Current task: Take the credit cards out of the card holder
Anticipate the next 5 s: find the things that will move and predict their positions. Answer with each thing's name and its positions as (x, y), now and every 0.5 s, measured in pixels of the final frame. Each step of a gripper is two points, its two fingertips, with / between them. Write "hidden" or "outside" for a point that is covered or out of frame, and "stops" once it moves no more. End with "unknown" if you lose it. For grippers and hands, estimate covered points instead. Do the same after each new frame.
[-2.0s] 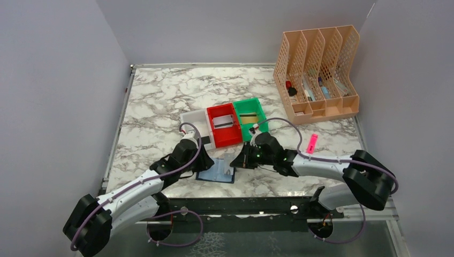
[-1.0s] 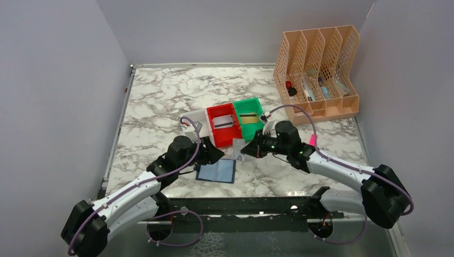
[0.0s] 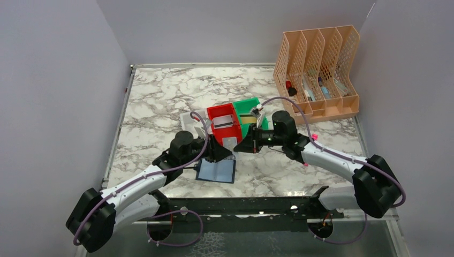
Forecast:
silver credit card: (230, 147) (231, 146) (232, 144) (235, 136) (238, 125) hidden hidden hidden hidden hidden (222, 122)
robot's left gripper: (229, 151)/(232, 152) (230, 151)/(232, 152) (227, 150)/(232, 151) (210, 145)/(221, 146) (190, 146)/(206, 144) (182, 148)/(199, 144) (180, 147)/(196, 142) (178, 149)/(195, 144) (178, 151)/(195, 146) (179, 152)/(195, 146) (185, 153)/(201, 149)
robot's right gripper: (234, 149)/(234, 149) (233, 149)/(233, 149) (233, 148)/(234, 148) (238, 137)/(238, 137) (235, 127)/(235, 127) (225, 117)/(225, 117) (221, 119)/(221, 119) (221, 123)/(222, 122) (220, 119)/(220, 119) (220, 122)/(221, 115) (221, 122)/(227, 114)

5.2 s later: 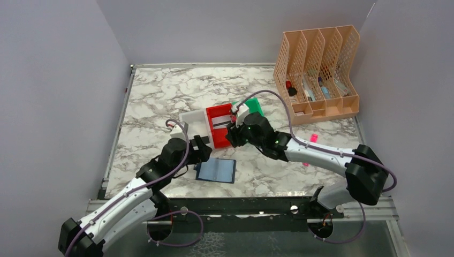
robot's left gripper: (195, 150)/(211, 149) (207, 160)/(218, 161) (207, 163)/(218, 163) (206, 163)/(217, 164) (206, 164)/(217, 164) (207, 164)/(216, 165) (209, 165)/(214, 166) (208, 166)/(213, 166) (203, 165)/(211, 165) stops
robot's right gripper: (226, 137)/(233, 131) (230, 172)/(234, 172) (228, 175)/(232, 176) (227, 173)/(231, 173) (225, 173)/(230, 173) (225, 168)/(230, 169) (217, 170)/(221, 170) (218, 161)/(226, 161) (220, 165)/(227, 165) (221, 165)/(229, 165) (224, 166)/(232, 165)

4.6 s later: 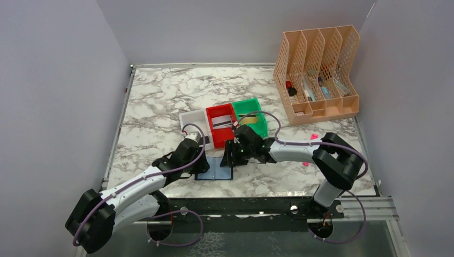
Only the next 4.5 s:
dark card holder with blue sleeves: (214, 168) (214, 168) (214, 168) (212, 169) (214, 166) (224, 160) (231, 165) (233, 173) stops
robot's left gripper: (202, 166)/(209, 166) (202, 166)/(209, 166) (204, 165)/(210, 165) (208, 164)/(212, 164) (208, 165)/(212, 164) (207, 166)/(212, 165) (208, 165)/(214, 165) (206, 156)/(219, 156) (192, 142)/(211, 138) (177, 133)/(198, 128)
robot's right gripper: (221, 165)/(230, 165) (224, 166)/(232, 165) (222, 167)/(229, 166) (220, 168)/(224, 167) (219, 167)/(220, 167) (237, 159)/(237, 159) (239, 159)/(239, 158) (239, 168)/(248, 161) (260, 130)/(277, 128) (264, 135)/(282, 132)

